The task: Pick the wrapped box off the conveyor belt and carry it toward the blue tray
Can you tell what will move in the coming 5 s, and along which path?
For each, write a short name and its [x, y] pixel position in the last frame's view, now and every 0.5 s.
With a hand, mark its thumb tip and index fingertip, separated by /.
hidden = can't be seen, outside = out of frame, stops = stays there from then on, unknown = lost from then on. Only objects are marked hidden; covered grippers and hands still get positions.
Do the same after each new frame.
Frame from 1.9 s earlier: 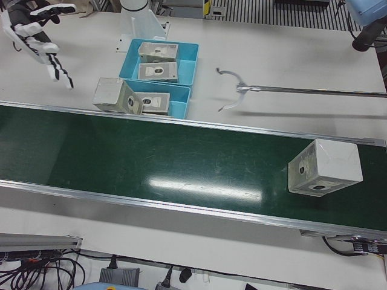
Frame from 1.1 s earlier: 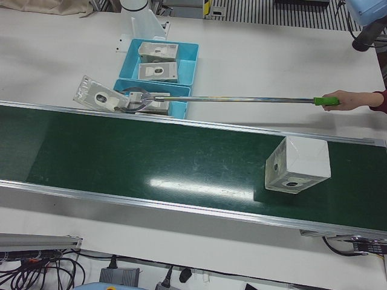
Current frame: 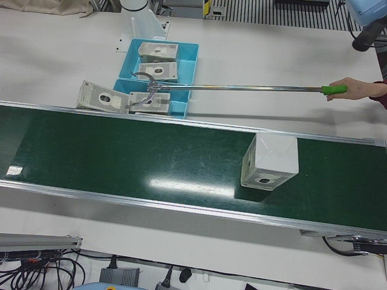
large white wrapped box: [269, 162] [257, 160] [246, 159] [236, 157] [226, 156] [212, 155] [198, 153] [182, 151] [167, 149] [155, 148] [144, 147]
small white wrapped box: [103, 100] [109, 85] hidden hidden hidden hidden hidden hidden hidden hidden hidden
small white wrapped box: [149, 105] [149, 105] [149, 105] [149, 105] [149, 105] [149, 105] [151, 103] [172, 100] [344, 115] [354, 119] [347, 121]
metal reacher with green handle: [238, 89] [225, 84] [262, 80] [330, 76] [366, 76] [306, 84] [264, 87] [278, 80] [374, 65] [342, 63] [294, 63]
human hand on the left: [330, 85]/[328, 99] [319, 84]/[320, 99] outside outside outside outside [358, 75]/[359, 89] [364, 67]/[366, 82] outside outside [369, 56]/[368, 69]

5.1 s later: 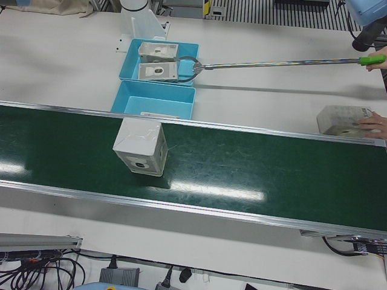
large white wrapped box: [141, 147] [130, 145] [119, 144] [106, 143] [93, 141] [81, 140] [71, 138] [60, 137] [49, 136] [40, 135] [31, 133]
small white wrapped box: [345, 122] [360, 131] [372, 138] [374, 141] [376, 143] stops
small white wrapped box: [158, 72] [170, 62] [196, 60] [266, 90] [336, 120] [346, 124] stops
small white wrapped box: [158, 53] [158, 56] [158, 57] [161, 57] [164, 56] [167, 57] [169, 59] stops
blue plastic tray: [160, 65] [160, 65] [162, 65] [166, 64] [169, 64] [170, 65] stops
metal reacher with green handle: [282, 63] [287, 55] [293, 49] [299, 50] [305, 51] [297, 51] [286, 50] [281, 49] [279, 47] [278, 47] [277, 50]
white five-fingered robot hand: outside outside outside outside [9, 80]/[0, 133] [10, 80]/[0, 133] [10, 79]/[0, 133] [12, 81]/[0, 134] [13, 83]/[0, 135] [14, 87]/[0, 138] [13, 90]/[0, 142]
human hand on the left: [369, 56]/[368, 69] [377, 50]/[375, 63] [384, 47]/[381, 60] [386, 51]/[382, 65] [386, 54]/[383, 71] [384, 51]/[380, 67] [381, 47]/[376, 62] [375, 45]/[371, 59] [368, 44]/[365, 57] [366, 43]/[361, 57] [365, 42]/[360, 57]

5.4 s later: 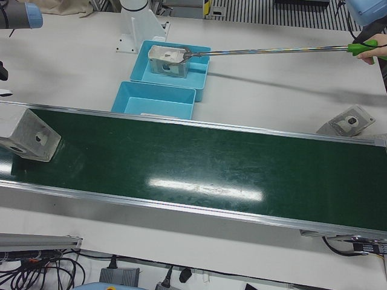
large white wrapped box: [23, 132] [16, 131] [10, 127] [8, 120] [5, 113] [26, 88] [50, 61] [74, 50] [95, 49] [112, 65] [128, 80]
small white wrapped box: [169, 61] [179, 69] [199, 73] [235, 72] [270, 71] [292, 91] [312, 115] [314, 118] stops
metal reacher with green handle: [276, 51] [325, 58] [358, 60] [369, 58] [379, 55] [368, 69] [353, 87] stops
white five-fingered robot hand: [13, 94]/[0, 145] [13, 96]/[0, 147] [12, 97]/[1, 145] [9, 98]/[3, 139] [5, 100]/[5, 133] [23, 72]/[35, 106] [43, 39]/[69, 76] [71, 29]/[93, 62] [94, 24]/[109, 57] [102, 25]/[110, 67] [111, 26]/[111, 77]

